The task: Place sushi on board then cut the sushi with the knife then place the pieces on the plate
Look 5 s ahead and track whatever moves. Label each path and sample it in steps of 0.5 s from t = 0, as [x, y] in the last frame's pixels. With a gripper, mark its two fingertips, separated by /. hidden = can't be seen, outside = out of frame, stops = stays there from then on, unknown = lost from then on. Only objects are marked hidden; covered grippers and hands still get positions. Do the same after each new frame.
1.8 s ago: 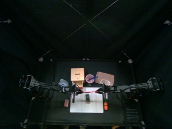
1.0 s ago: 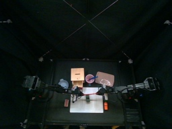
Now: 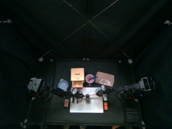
red plastic knife: [91, 95] [90, 95] [90, 96] [90, 96] [90, 95] [90, 95] [90, 97] [91, 99] [91, 99] [90, 98] [90, 97]
robot's right gripper: [96, 95]/[96, 94] [96, 95]/[96, 94] [95, 95]/[95, 94] [95, 95]/[95, 94] [95, 95]/[95, 95] [94, 94]/[94, 93] [95, 94]/[95, 93] [96, 99]/[96, 98] [96, 98]/[96, 97] stops

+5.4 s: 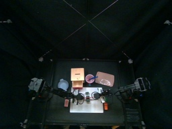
red plastic knife: [90, 98] [89, 99] [90, 99] [90, 99] [90, 101] stops
robot's left gripper: [84, 97]/[84, 100] [84, 98]/[84, 100] [84, 99]/[84, 101] [85, 98]/[84, 100] [85, 100]/[84, 102] [85, 101]/[84, 103] [85, 101]/[84, 103] [85, 101]/[84, 103] [85, 102]/[84, 104] [85, 101]/[84, 104] [85, 98]/[84, 104]
robot's right gripper: [95, 98]/[95, 97] [94, 98]/[94, 98] [94, 100]/[94, 99] [95, 99]/[94, 98] [96, 102]/[96, 101] [96, 103]/[96, 102] [96, 103]/[96, 102] [96, 103]/[95, 103] [95, 104]/[95, 103] [95, 104]/[95, 103] [94, 102]/[94, 102]

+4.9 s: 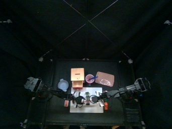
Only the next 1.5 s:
red plastic knife: [90, 102] [91, 103] [95, 101] [98, 100]
robot's left gripper: [85, 99]/[84, 104] [84, 96]/[83, 102] [84, 94]/[83, 100] [83, 93]/[82, 99]
robot's right gripper: [94, 103]/[94, 102] [96, 102]/[95, 101] [101, 101]/[101, 101] [103, 102]/[103, 102]

